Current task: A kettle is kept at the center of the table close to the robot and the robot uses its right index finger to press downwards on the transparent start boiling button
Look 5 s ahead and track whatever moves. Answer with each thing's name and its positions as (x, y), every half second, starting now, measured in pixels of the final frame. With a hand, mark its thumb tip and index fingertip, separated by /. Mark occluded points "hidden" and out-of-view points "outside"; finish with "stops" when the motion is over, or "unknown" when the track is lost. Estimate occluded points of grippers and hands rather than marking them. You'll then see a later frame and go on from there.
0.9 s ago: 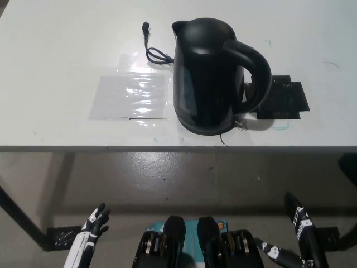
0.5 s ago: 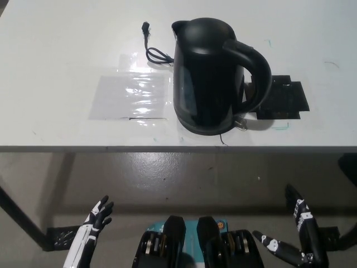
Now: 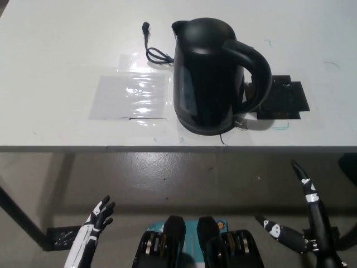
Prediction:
left robot hand: (112, 220)/(108, 197) (112, 220)/(109, 197) (113, 213)/(109, 190) (113, 212)/(109, 189) (114, 212)/(110, 189) (115, 210)/(111, 188) (116, 209)/(112, 186) stops
right robot hand: (257, 217)/(293, 162) (258, 215)/(278, 156) (252, 184)/(265, 126) (255, 180)/(267, 122) (253, 177)/(266, 120) (247, 175)/(259, 119) (243, 178)/(252, 121) (239, 171)/(248, 114) (239, 173)/(248, 116) (237, 175)/(244, 119) (235, 174)/(241, 119)

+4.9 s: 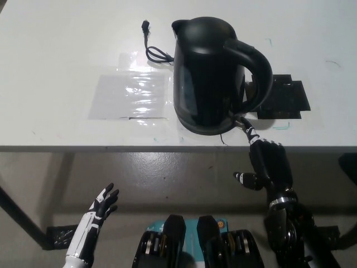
right robot hand: (235, 174)/(241, 118) (236, 176)/(242, 119) (236, 176)/(242, 120) (236, 176)/(242, 120) (235, 176)/(241, 120) (232, 172)/(241, 116) (227, 169)/(242, 111) (233, 194)/(252, 132) (261, 214)/(287, 151) (263, 216)/(295, 159) (264, 218)/(301, 166)

